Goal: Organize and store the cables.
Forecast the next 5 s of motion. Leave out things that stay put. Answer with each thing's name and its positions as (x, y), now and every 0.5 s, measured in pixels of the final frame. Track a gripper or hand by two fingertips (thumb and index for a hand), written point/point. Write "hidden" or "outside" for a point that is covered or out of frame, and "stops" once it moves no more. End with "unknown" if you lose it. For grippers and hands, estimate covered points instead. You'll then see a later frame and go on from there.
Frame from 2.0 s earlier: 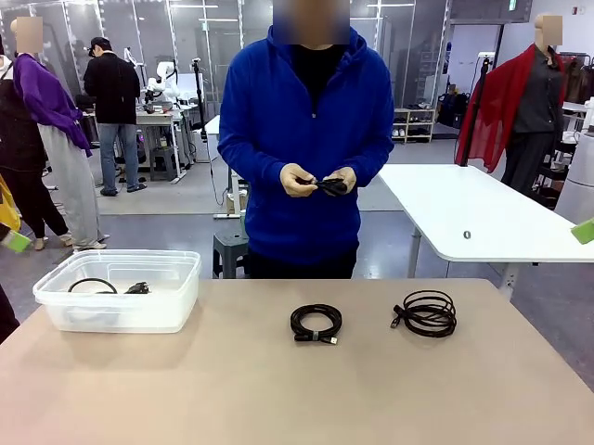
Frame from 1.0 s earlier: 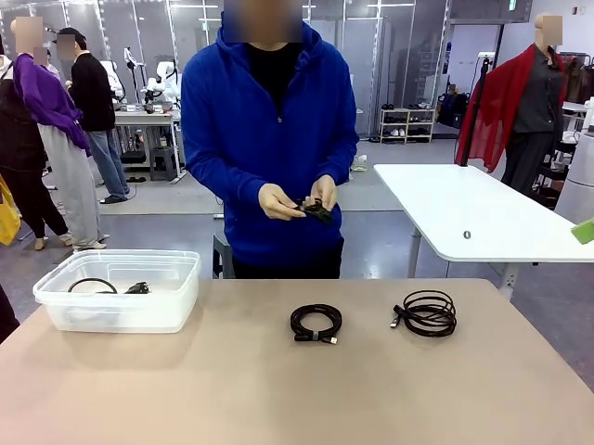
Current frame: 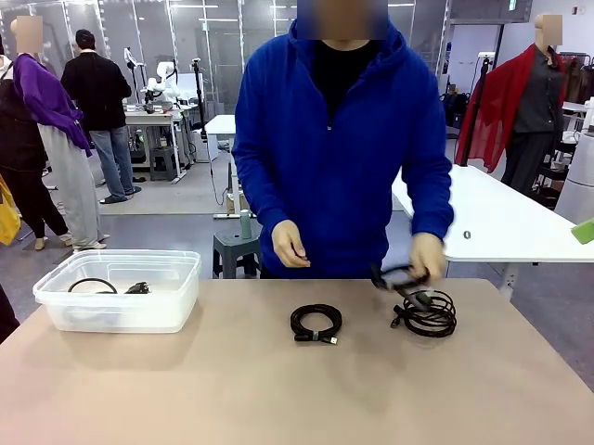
black power cord with plug: (405, 283) (427, 329) (449, 375) stops
hand on the left: (303, 254)/(309, 264) (287, 261)/(287, 269) (270, 269)/(265, 274) (257, 273)/(250, 281) (255, 277)/(248, 286) (266, 277)/(260, 284) (268, 274)/(263, 278) (280, 270)/(275, 276) (285, 267)/(281, 273) (264, 266)/(261, 272) (247, 263)/(244, 270)
hand on the right: (417, 274)/(430, 283) (445, 310)/(471, 322) (473, 345)/(511, 361) (408, 281)/(426, 292) (368, 247)/(373, 254) (369, 259)/(371, 265) (375, 269)/(377, 274) (380, 268)/(381, 272) (384, 270)/(389, 274) (386, 282)/(407, 289) (387, 298)/(416, 302)
robot's right gripper: outside/(580, 236) outside/(580, 236) outside/(580, 236) outside/(579, 237) (576, 247)/(548, 263) (545, 274)/(515, 290) (517, 295)/(482, 305) (483, 306)/(447, 319) (463, 330)/(428, 345) (455, 341)/(421, 357) (453, 361)/(418, 377)

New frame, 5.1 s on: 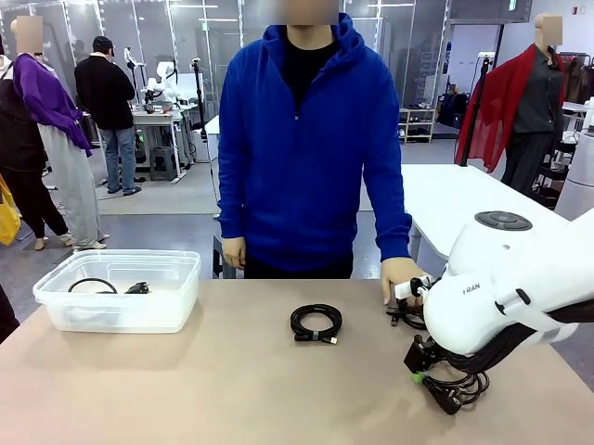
black power cord with plug: (449, 375) (449, 375) (449, 375) (451, 375) (453, 373) (451, 367) (453, 352) (423, 348) (368, 350) (340, 366) (319, 377)
loosely coiled black cable: (420, 310) (394, 291) (371, 274) (365, 227) (344, 203) (328, 192) (326, 180) (339, 177) (335, 173) (338, 171) (337, 179)
hand on the left: (244, 262)/(241, 269) (247, 268)/(243, 275) (249, 273)/(245, 279) (292, 259)/(295, 267) (300, 194)/(318, 225) (311, 180)/(318, 201) (314, 161)/(316, 179) (330, 159)/(330, 181) (323, 158)/(324, 186) (329, 161)/(334, 176) (330, 173)/(337, 184)
hand on the right: (387, 301)/(415, 304) (371, 283)/(392, 285) (356, 265)/(372, 266) (370, 205)/(349, 217) (341, 189)/(330, 208) (333, 182)/(324, 204) (332, 175)/(312, 205) (339, 170)/(320, 192) (340, 167)/(332, 184) (346, 166)/(340, 180) (339, 174)/(336, 187)
robot's right gripper: (453, 365)/(418, 380) (451, 379)/(413, 392) (444, 383)/(415, 391) (435, 381)/(424, 384) (434, 381)/(428, 382) (434, 377)/(426, 379) (436, 350)/(427, 353) (404, 344)/(394, 345) (343, 351)/(333, 353) (314, 367)/(303, 367) (297, 377)/(287, 377)

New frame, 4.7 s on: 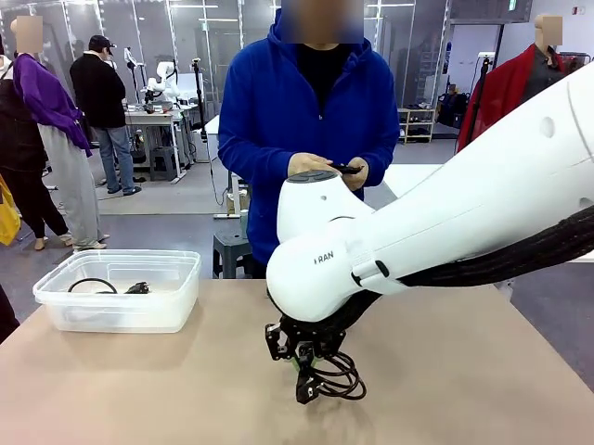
black power cord with plug: (329, 372) (313, 381) (305, 388) (308, 394) stops
loosely coiled black cable: (340, 170) (336, 185) (332, 185) (340, 178) (338, 171) (339, 169) (338, 172) (346, 174) (356, 177) (367, 179) (398, 180)
hand on the left: (331, 162)/(338, 172) (329, 181)/(337, 191) (316, 185)/(324, 195) (326, 177)/(334, 185) (329, 171)/(337, 177) (332, 170)/(337, 176) (330, 171)/(335, 177) (341, 172)/(346, 181) (356, 173)/(362, 185) (370, 173)/(377, 188) (406, 177)/(406, 188)
hand on the right: (348, 166)/(343, 178) (332, 180)/(331, 194) (336, 174)/(334, 189) (344, 168)/(344, 184) (342, 160)/(344, 172) (338, 161)/(344, 173) (339, 164)/(343, 176) (348, 165)/(351, 178) (358, 166)/(362, 180) (369, 168)/(373, 183) (401, 168)/(408, 186)
robot's right gripper: (307, 373)/(296, 373) (293, 380)/(282, 380) (285, 388)/(275, 388) (301, 390)/(261, 388) (304, 387)/(259, 383) (307, 381)/(259, 379) (316, 364)/(267, 371) (366, 325)/(326, 336) (420, 277)/(387, 287) (505, 246)/(479, 253) (553, 237)/(535, 247)

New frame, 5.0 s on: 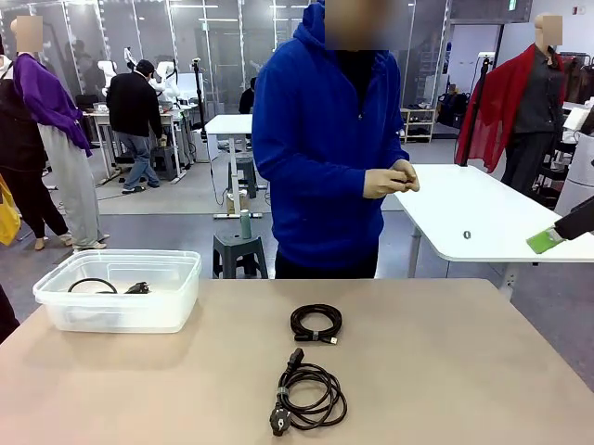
loosely coiled black cable: (398, 180) (418, 182) (429, 182) (437, 182) (428, 186) (425, 177) (426, 184) (391, 199) (333, 206) (313, 199) (321, 190)
small grey cable tie: (467, 235) (467, 235) (467, 235) (467, 235) (467, 235) (463, 236) (434, 237) (365, 230) (298, 215) (282, 197) (294, 177)
hand on the left: (406, 177)/(406, 188) (429, 183)/(433, 193) (439, 184)/(444, 191) (446, 184)/(451, 188) (446, 197)/(448, 202) (466, 234)/(471, 234) (437, 231)/(434, 239) (365, 224)/(365, 232) (297, 212)/(296, 219) (279, 192)/(281, 198) (295, 168)/(298, 175)
hand on the right: (401, 168)/(408, 186) (418, 172)/(429, 182) (426, 173)/(439, 180) (432, 172)/(445, 179) (424, 175)/(435, 182) (422, 171)/(434, 173) (426, 178)/(441, 177) (395, 192)/(406, 199) (336, 199)/(337, 208) (316, 191)/(318, 201) (325, 180)/(325, 190)
robot's left gripper: outside outside outside (94, 242)/(70, 223) (133, 267)/(110, 244) (170, 300)/(149, 273) (243, 322)/(223, 294) (252, 328)/(234, 299) (268, 335)/(248, 307) (268, 335)/(248, 307) (268, 341)/(247, 315)

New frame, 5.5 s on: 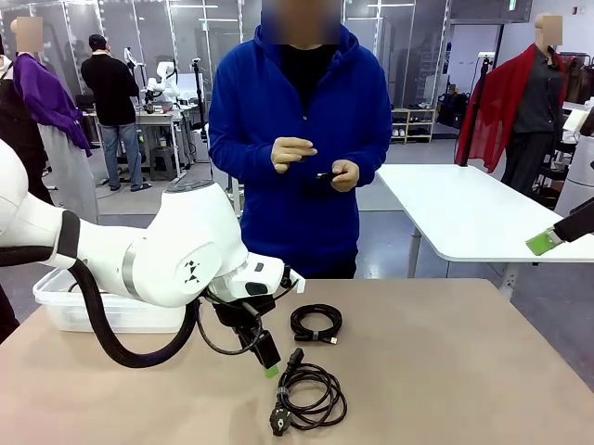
loosely coiled black cable: (329, 181) (330, 184) (329, 183) (322, 173) (323, 178) (324, 184) (314, 181) (313, 184) (313, 187) (312, 192) (314, 193)
small grey cable tie: (307, 157) (323, 166) (325, 165) (322, 165) (322, 172) (321, 179) (314, 173) (313, 177) (313, 181) (313, 184) (314, 192)
hand on the left: (311, 145)/(316, 152) (321, 159)/(324, 161) (325, 155)/(327, 162) (323, 159)/(321, 166) (322, 166)/(324, 166) (320, 174)/(328, 167) (315, 170)/(321, 161) (313, 175)/(319, 166) (311, 180)/(317, 171) (313, 183)/(318, 176) (314, 189)/(317, 193)
hand on the right: (334, 170)/(333, 179) (341, 173)/(340, 183) (338, 172)/(337, 182) (328, 163)/(329, 176) (328, 171)/(328, 183) (328, 178)/(327, 190) (318, 176)/(316, 189) (316, 179)/(314, 191) (314, 183)/(314, 194) (317, 188)/(318, 200) (317, 189)/(317, 200)
robot's left gripper: (272, 371)/(251, 343) (274, 385)/(253, 357) (283, 389)/(261, 361) (283, 391)/(262, 363) (284, 391)/(261, 364) (284, 397)/(256, 373) (292, 395)/(257, 377) (300, 388)/(257, 377) (303, 388)/(257, 379) (307, 396)/(259, 393) (305, 401)/(257, 399)

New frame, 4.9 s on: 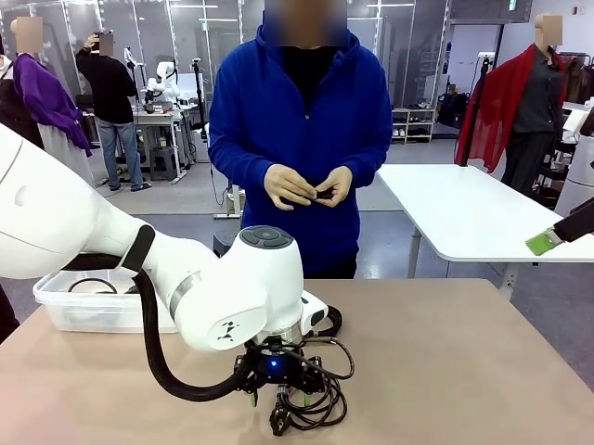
black power cord with plug: (308, 395) (308, 395) (308, 395) (307, 396) (308, 394) (309, 393) (306, 386) (301, 376) (294, 365) (276, 343) (265, 330)
loosely coiled black cable: (315, 194) (313, 191) (317, 186) (320, 183) (319, 188) (318, 194) stops
small grey cable tie: (313, 195) (317, 182) (317, 172) (316, 165) hidden hidden hidden hidden hidden hidden hidden
hand on the left: (313, 192)/(316, 197) (317, 179)/(323, 176) (317, 164)/(322, 164) (316, 154)/(321, 160) (316, 170)/(322, 180) (316, 185)/(324, 200) (318, 190)/(322, 204) (320, 193)/(321, 205) stops
hand on the right: (316, 189)/(316, 200) (320, 188)/(318, 199) (320, 176)/(321, 188) (319, 167)/(323, 179) (318, 176)/(322, 187) (318, 185)/(321, 195) (319, 189)/(321, 199) (321, 191)/(322, 202) stops
robot's left gripper: (306, 402)/(258, 400) (300, 397)/(252, 396) (297, 400)/(259, 400) (286, 404)/(271, 404) (285, 402)/(275, 402) (283, 399)/(279, 399) (283, 372)/(279, 372) (272, 365)/(267, 364) (272, 365)/(268, 365) (273, 357)/(269, 356) (223, 307)/(219, 306)

